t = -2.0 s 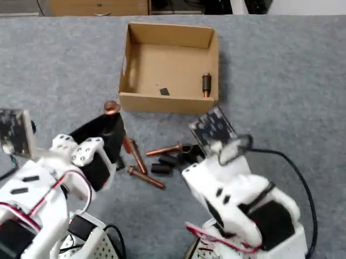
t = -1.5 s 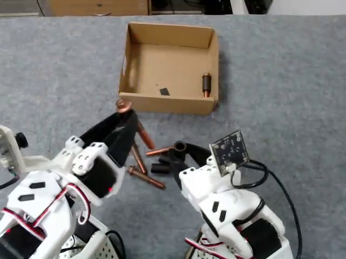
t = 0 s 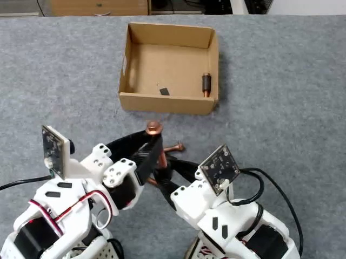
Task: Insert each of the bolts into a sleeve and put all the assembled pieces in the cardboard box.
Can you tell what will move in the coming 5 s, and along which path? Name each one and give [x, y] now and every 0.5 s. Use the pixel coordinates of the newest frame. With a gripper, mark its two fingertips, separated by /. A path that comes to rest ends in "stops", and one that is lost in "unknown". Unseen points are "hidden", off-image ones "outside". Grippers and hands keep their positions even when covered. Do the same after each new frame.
copper bolt: [158, 144] [159, 146] [156, 150] [158, 159] [168, 171] [173, 173] [183, 163] [205, 103] [209, 61] [202, 64] [198, 80]
black sleeve: [163, 172] [162, 176] [162, 177] [164, 178] [167, 176] [172, 172] [182, 158] [203, 99] [208, 57] hidden hidden
left gripper: [149, 133]/[159, 136] [150, 134]/[161, 137] [144, 139]/[156, 141] [147, 151]/[159, 154] [159, 159]/[177, 167] [151, 153]/[172, 162] [138, 145]/[160, 152] [119, 148]/[131, 150] [111, 160]/[119, 162] [107, 166]/[115, 168] [105, 167]/[114, 169]
right gripper: [157, 175]/[171, 165] [156, 179]/[171, 168] [156, 179]/[171, 168] [158, 181]/[172, 171] [161, 182]/[175, 172] [166, 177]/[180, 166] [175, 159]/[191, 149] [193, 95]/[212, 94] [198, 55]/[215, 55] [195, 60]/[209, 59] [192, 77]/[205, 76]

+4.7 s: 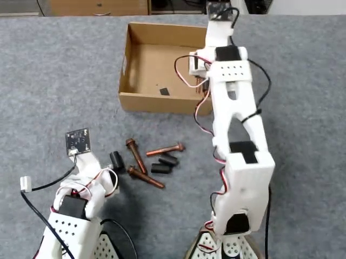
copper bolt: [198, 73] [197, 85] [197, 91] [198, 92] [198, 93] hidden [198, 93] stops
left gripper: [106, 167]/[115, 169] [104, 167]/[113, 169] [101, 164]/[109, 167] [99, 160]/[107, 164] [98, 158]/[106, 162] [94, 159]/[102, 164] [69, 172]/[78, 178] [43, 189]/[53, 193] stops
right gripper: [192, 69]/[205, 68] [191, 83]/[204, 81] [193, 78]/[208, 77] [205, 66]/[223, 65] [209, 83]/[226, 79] [196, 139]/[212, 130] [188, 168]/[199, 156] [180, 170]/[189, 156] [167, 165]/[174, 151] [164, 165]/[172, 152] [164, 165]/[171, 152]

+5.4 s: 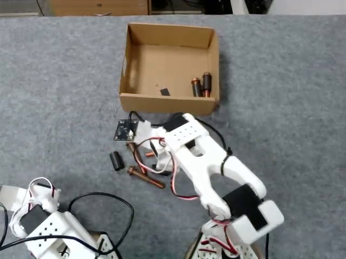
black sleeve: [161, 170] [160, 172] [159, 173] [157, 175] stops
left gripper: [44, 188]/[54, 192] [44, 188]/[54, 192] [44, 188]/[54, 192] [44, 188]/[54, 192] [50, 177]/[59, 182] [55, 165]/[65, 172] [71, 159]/[82, 164] [94, 155]/[106, 156] [118, 151]/[130, 149] [127, 156]/[139, 153] [129, 161]/[142, 156]
right gripper: [164, 167]/[172, 154] [164, 167]/[171, 155] [163, 166]/[170, 155] [162, 166]/[169, 156] [172, 149]/[180, 140] [182, 132]/[191, 124] [189, 120]/[198, 112] [193, 110]/[203, 103] [198, 101]/[208, 94] [213, 82]/[224, 76] [222, 70]/[233, 64]

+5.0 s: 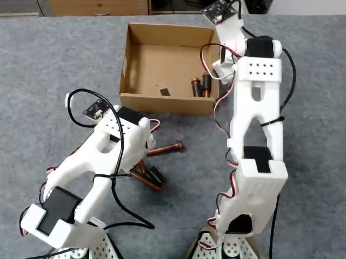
copper bolt: [144, 180] [144, 180] [144, 180] [144, 180] [144, 180] [144, 180] [144, 181] [139, 159] [121, 118] [99, 88] [119, 102]
black sleeve: hidden hidden hidden hidden hidden hidden hidden hidden [242, 32] [256, 23] [233, 64]
left gripper: [129, 161]/[142, 156] [131, 164]/[144, 159] [128, 167]/[140, 162] [127, 171]/[139, 165] [128, 176]/[139, 168] [131, 177]/[138, 170] [131, 178]/[138, 172] [129, 154]/[137, 148] [111, 110]/[120, 105] [91, 80]/[102, 76] [109, 93]/[121, 91]
right gripper: [222, 70]/[233, 64] [223, 63]/[234, 57] [223, 62]/[234, 56] [223, 62]/[234, 56] [225, 57]/[236, 52] [226, 56]/[237, 51] [226, 56]/[237, 51] [227, 55]/[237, 50] [236, 36]/[249, 32] [249, 28]/[264, 25] [226, 70]/[241, 66]

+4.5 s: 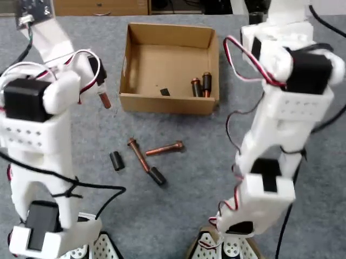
copper bolt: [99, 88] [119, 102] [138, 117] [145, 124] [134, 118] [140, 120] [149, 124] [151, 128] [150, 135] [158, 148] [181, 132]
black sleeve: [256, 23] [233, 64] [210, 106] [189, 133] [170, 139] [164, 143] [163, 147] [158, 151] [156, 151] [160, 149] [180, 129]
left gripper: [91, 80]/[102, 76] [109, 93]/[121, 91] [127, 106]/[139, 105] [134, 112]/[146, 112] [123, 108]/[135, 108] [129, 110]/[141, 110] [139, 113]/[151, 114] [141, 117]/[153, 117] [139, 128]/[151, 127] [141, 131]/[163, 132] [127, 118]/[151, 115]
right gripper: [249, 28]/[264, 25] [226, 70]/[241, 66] [203, 111]/[218, 107] [182, 139]/[197, 134] [165, 146]/[177, 140] [160, 150]/[172, 144] [158, 154]/[170, 147] [153, 157]/[165, 150] [152, 157]/[164, 150] [156, 154]/[168, 148] [174, 133]/[186, 127]

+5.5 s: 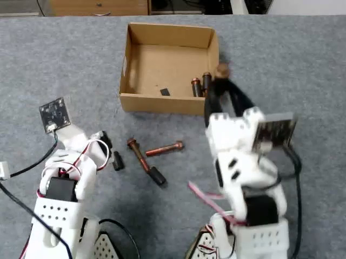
copper bolt: [224, 87] [208, 42] [195, 65] [190, 79] [179, 79] [160, 68] [145, 65] stops
black sleeve: [221, 84] [208, 36] hidden hidden [182, 75] [162, 64] [145, 60] stops
left gripper: [101, 137]/[109, 141] [94, 151]/[103, 154] [94, 150]/[103, 153] [94, 150]/[103, 153] [94, 150]/[102, 153] [91, 150]/[100, 153] [89, 147]/[98, 150] [89, 147]/[98, 151] [82, 148]/[90, 152] stops
right gripper: [212, 86]/[229, 83] [200, 42]/[216, 40] [189, 60]/[202, 59] [186, 74]/[199, 72] [188, 67]/[205, 65] [197, 53]/[215, 52] [171, 86]/[189, 79] [145, 154]/[159, 142] [138, 174]/[150, 160] [137, 172]/[149, 159] [143, 175]/[154, 163]

